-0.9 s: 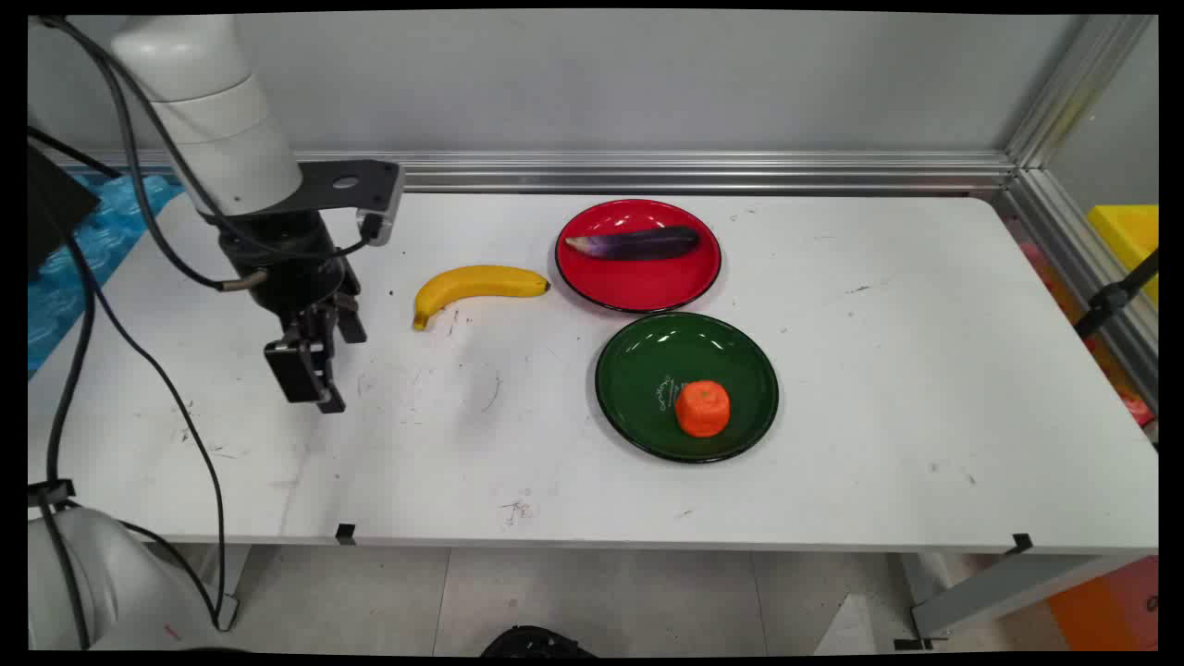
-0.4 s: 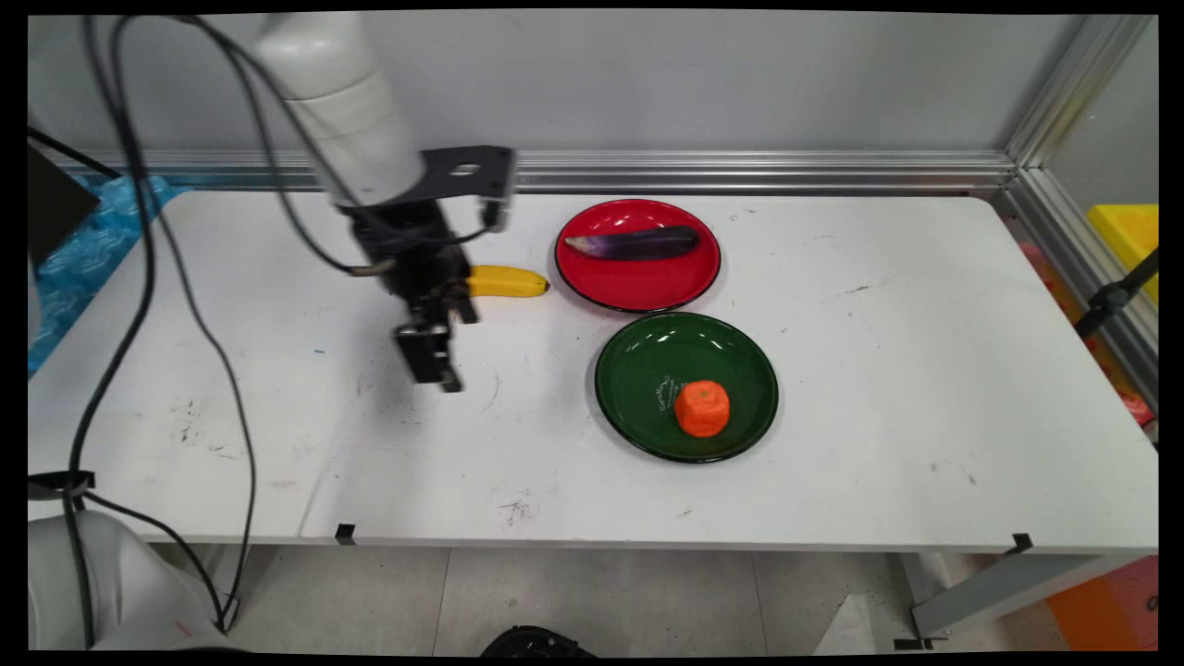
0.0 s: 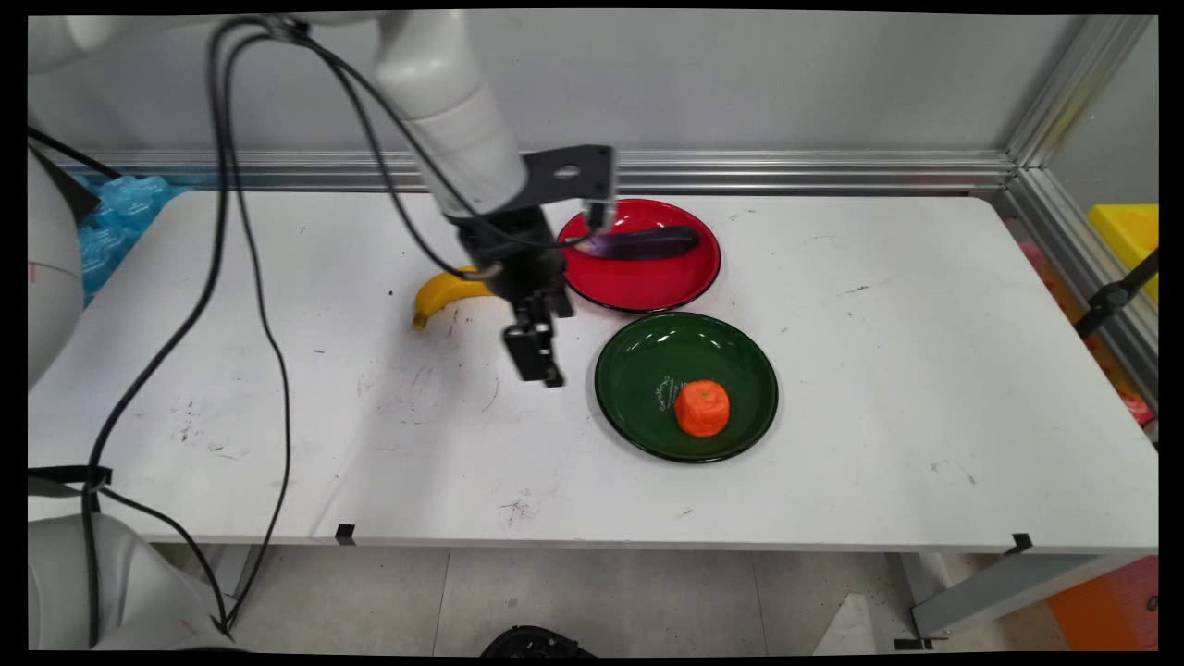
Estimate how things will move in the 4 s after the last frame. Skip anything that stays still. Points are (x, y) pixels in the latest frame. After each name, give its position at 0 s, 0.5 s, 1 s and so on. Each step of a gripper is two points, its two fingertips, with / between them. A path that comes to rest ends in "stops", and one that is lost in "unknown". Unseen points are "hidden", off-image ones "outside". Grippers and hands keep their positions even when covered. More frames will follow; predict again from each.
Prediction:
orange carrot piece: (701, 409) (701, 409) (701, 409) (701, 409) (703, 405) (694, 371) (668, 300) (653, 268) (648, 266)
robot gripper: (555, 383)/(564, 314) (626, 395)/(637, 330) (677, 413)/(681, 344) (694, 425)/(696, 358) (699, 418)/(701, 377) (687, 382)/(693, 344) (662, 309)/(666, 276) (645, 277)/(651, 246) (640, 276)/(646, 244)

